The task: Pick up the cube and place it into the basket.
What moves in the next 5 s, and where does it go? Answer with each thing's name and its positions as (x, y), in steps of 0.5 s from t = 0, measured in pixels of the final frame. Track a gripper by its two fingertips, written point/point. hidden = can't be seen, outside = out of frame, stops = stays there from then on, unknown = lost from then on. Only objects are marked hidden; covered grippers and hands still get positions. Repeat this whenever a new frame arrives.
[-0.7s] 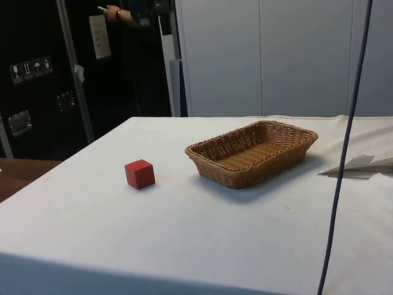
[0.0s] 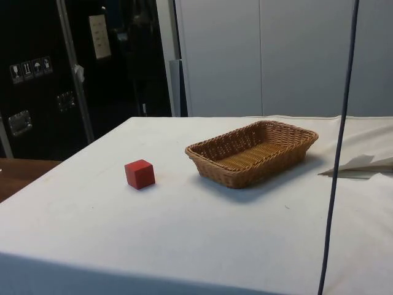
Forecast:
red cube: (140, 174) (140, 174) (140, 174) (140, 174) (140, 174) (140, 174) (140, 174) (140, 174) (140, 173) (142, 169) (142, 159)
black two-finger gripper: (126, 54)/(149, 45) (121, 73)/(146, 63) (117, 92)/(143, 80) (114, 111)/(141, 97) (114, 125)/(140, 110) (116, 140)/(143, 124) (121, 157)/(148, 140) (125, 170)/(152, 152) (128, 178)/(153, 161) (132, 179)/(149, 165) (133, 169)/(150, 154)

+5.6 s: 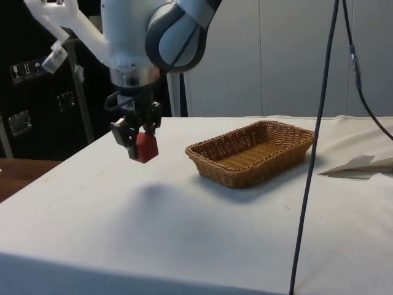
red cube: (143, 147) (156, 139) (169, 131) (186, 127) (206, 127) (225, 134) (244, 140) (251, 148) stops
black two-finger gripper: (133, 157)/(150, 142) (146, 148)/(163, 134) (160, 140)/(176, 127) (177, 137)/(192, 124) (198, 137)/(211, 124) (218, 143)/(230, 130) (238, 150)/(249, 136) (245, 153)/(259, 138) (243, 150)/(259, 134) (238, 134)/(254, 119) (227, 115)/(244, 101)

